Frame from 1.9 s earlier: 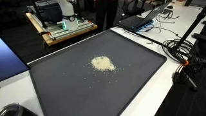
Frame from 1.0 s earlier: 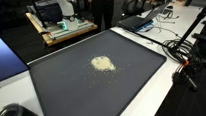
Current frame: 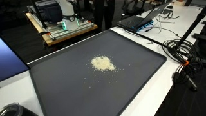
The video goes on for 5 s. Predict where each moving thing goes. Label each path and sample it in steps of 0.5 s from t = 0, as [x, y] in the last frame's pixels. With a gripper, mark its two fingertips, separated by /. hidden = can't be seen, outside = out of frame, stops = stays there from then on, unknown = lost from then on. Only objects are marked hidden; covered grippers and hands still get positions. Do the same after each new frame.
gripper: [94, 9]/[105, 6] [99, 21]/[111, 20] [99, 24]/[111, 23] [102, 34]/[114, 32] [102, 49]/[112, 46] [98, 56]/[108, 53] [98, 60]/[109, 57] [100, 64]/[110, 60] [100, 66]/[109, 62] [102, 67]/[107, 64] [105, 65]/[106, 65]

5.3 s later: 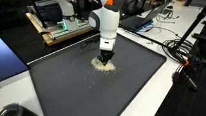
gripper: [105, 65]/[105, 65] [105, 65]/[105, 65] [104, 65]/[105, 65] [102, 64]/[107, 62] [100, 57]/[110, 53] [102, 49]/[113, 48] [105, 48]/[116, 50] [106, 51]/[117, 54] [105, 53]/[116, 56] [102, 58]/[115, 58] [102, 63]/[115, 59]

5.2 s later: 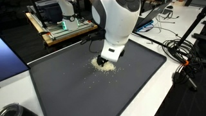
gripper: [102, 65]/[114, 61] [100, 73]/[111, 66] [99, 77]/[109, 69] [93, 71]/[104, 63] [90, 63]/[100, 55] [89, 54]/[99, 47] [88, 48]/[98, 43] [86, 46]/[97, 42] [87, 45]/[99, 42] [106, 30]/[116, 29] [110, 33]/[118, 33]

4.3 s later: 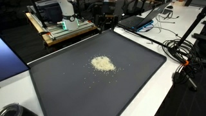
gripper: [100, 34]/[111, 33] [109, 29]/[118, 29] [110, 40]/[118, 41] [110, 48]/[118, 49] [110, 57]/[118, 55] [109, 62]/[117, 58] [114, 61]/[122, 57] [118, 61]/[128, 58] [111, 60]/[121, 56] [103, 56]/[115, 53] [96, 53]/[106, 49]

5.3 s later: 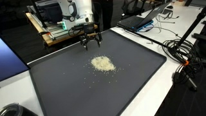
gripper: [88, 50]/[99, 47] [88, 50]/[99, 47] [94, 50]/[104, 46] [96, 53]/[106, 49] [95, 54]/[105, 49] [97, 50]/[106, 45] [99, 49]/[108, 44] [99, 54]/[108, 48] [102, 59]/[110, 52] [103, 63]/[109, 56] [102, 64]/[108, 58]

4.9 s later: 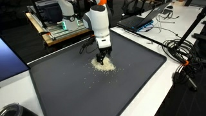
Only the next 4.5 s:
gripper: [102, 64]/[109, 57] [101, 65]/[107, 58] [104, 64]/[106, 62] [107, 62]/[107, 62] [107, 62]/[107, 61] [107, 62]/[107, 61] [105, 61]/[109, 57] [100, 55]/[108, 49] [102, 48]/[112, 45] [107, 47]/[115, 46]

